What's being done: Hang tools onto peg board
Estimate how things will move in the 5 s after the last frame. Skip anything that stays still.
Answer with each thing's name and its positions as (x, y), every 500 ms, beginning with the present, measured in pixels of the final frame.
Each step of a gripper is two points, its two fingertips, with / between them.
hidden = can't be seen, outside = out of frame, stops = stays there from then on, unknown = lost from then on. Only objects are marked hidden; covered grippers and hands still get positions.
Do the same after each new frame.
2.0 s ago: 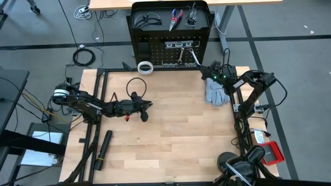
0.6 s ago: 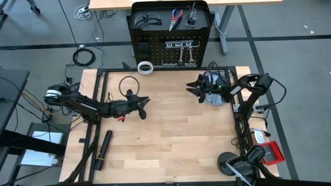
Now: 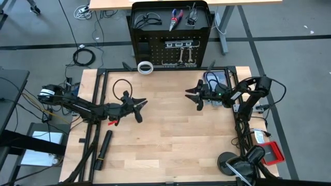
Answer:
thick black-rimmed safety glasses: (148, 21) (148, 21) (148, 21) (148, 21) (148, 21) (148, 21) (148, 21) (148, 21) (150, 20) (151, 16) (148, 31)
robot's left gripper: (146, 99)/(147, 101) (151, 86)/(152, 89) (144, 53)/(145, 56) (143, 33)/(145, 35) (144, 19)/(146, 22) (140, 13)/(144, 18) (136, 9)/(140, 12) (137, 15)/(141, 19) (140, 18)/(140, 18) (142, 14)/(142, 14) (139, 20)/(139, 20)
robot's right gripper: (185, 95)/(185, 91) (174, 91)/(174, 87) (173, 68)/(174, 63) (178, 56)/(180, 51) (178, 67)/(179, 62) (176, 78)/(177, 74) (175, 82)/(175, 77) stops

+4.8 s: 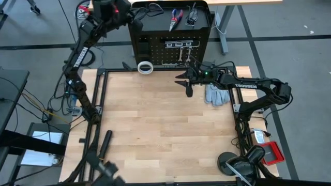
thick black-rimmed safety glasses: (149, 11) (146, 70) (148, 93) (150, 110) (149, 109) (147, 109) stops
robot's left gripper: (139, 11)/(139, 11) (138, 61)/(138, 61) (148, 94)/(148, 94) (145, 105)/(145, 105) (140, 106)/(140, 106) (142, 100)/(145, 102) (145, 83)/(149, 86) stops
robot's right gripper: (175, 82)/(175, 78) (178, 80)/(179, 76) (178, 83)/(179, 79) (178, 77)/(179, 73) (177, 69)/(179, 66) (178, 69)/(182, 63) (180, 63)/(185, 57) (183, 39)/(190, 32) (180, 23)/(188, 17) (182, 22)/(189, 17) (186, 21)/(187, 20)

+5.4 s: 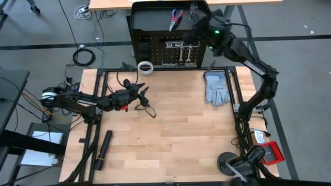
clear half-rim safety glasses: (193, 12) (193, 11) (193, 11) (193, 11) (193, 11) (192, 10) (192, 9) (187, 33) (180, 69) (180, 92) (181, 102)
robot's right gripper: (192, 18)/(193, 17) (197, 24)/(200, 21) (194, 18)/(204, 11) (191, 20)/(201, 13) (190, 17)/(197, 12) (195, 14)/(196, 13) (199, 11)/(200, 11) (196, 34)/(196, 33) (187, 70)/(187, 69) (184, 96)/(184, 95) (188, 101)/(188, 98)

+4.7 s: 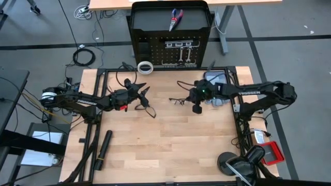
red and blue pliers: (175, 20) (175, 20) (175, 20) (175, 20) (175, 20) (175, 20) (175, 20) (175, 20) (176, 19) (176, 21) (175, 28)
robot's right gripper: (186, 100)/(186, 99) (186, 98)/(187, 93) (177, 65)/(181, 58) (165, 47)/(169, 39) (167, 37)/(171, 28) (168, 33)/(172, 26) (167, 33)/(170, 27) (169, 32)/(170, 27) (172, 26)/(172, 25) (173, 28)/(174, 27) (175, 32)/(175, 31)

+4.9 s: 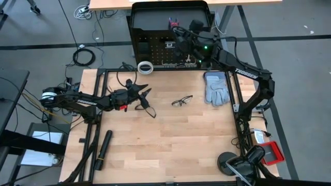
red and blue pliers: (175, 28) (174, 30) (172, 31) (168, 32) (168, 36) (169, 59) (161, 93) (164, 108) (168, 113) stops
robot's left gripper: (148, 85)/(151, 89) (153, 58)/(158, 63) (165, 35)/(171, 44) (168, 29)/(172, 37) (169, 33)/(170, 35) (171, 58)/(171, 60) (163, 95)/(163, 97) (160, 104)/(159, 105) (164, 110)/(161, 114) (163, 105)/(161, 112) (146, 95)/(149, 101)
robot's right gripper: (174, 31)/(175, 31) (177, 38)/(177, 37) (176, 42)/(176, 41) (176, 49)/(176, 48) (184, 50)/(184, 50) (194, 63)/(194, 63) (191, 76)/(191, 76) (188, 81)/(189, 81) (188, 79)/(189, 78) (187, 76)/(189, 73) (181, 67)/(184, 64)

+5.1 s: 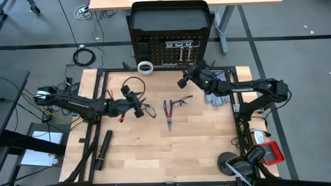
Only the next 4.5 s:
robot's left gripper: (143, 93)/(146, 98) (138, 80)/(142, 84) (135, 78)/(140, 81) stops
robot's right gripper: (180, 66)/(183, 63) (177, 61)/(180, 59) (184, 65)/(188, 62) (183, 57)/(191, 54) (185, 56)/(193, 54) (184, 53)/(191, 51) (187, 51)/(194, 50) (187, 50)/(193, 49) (188, 50)/(192, 50) (189, 51)/(191, 51)

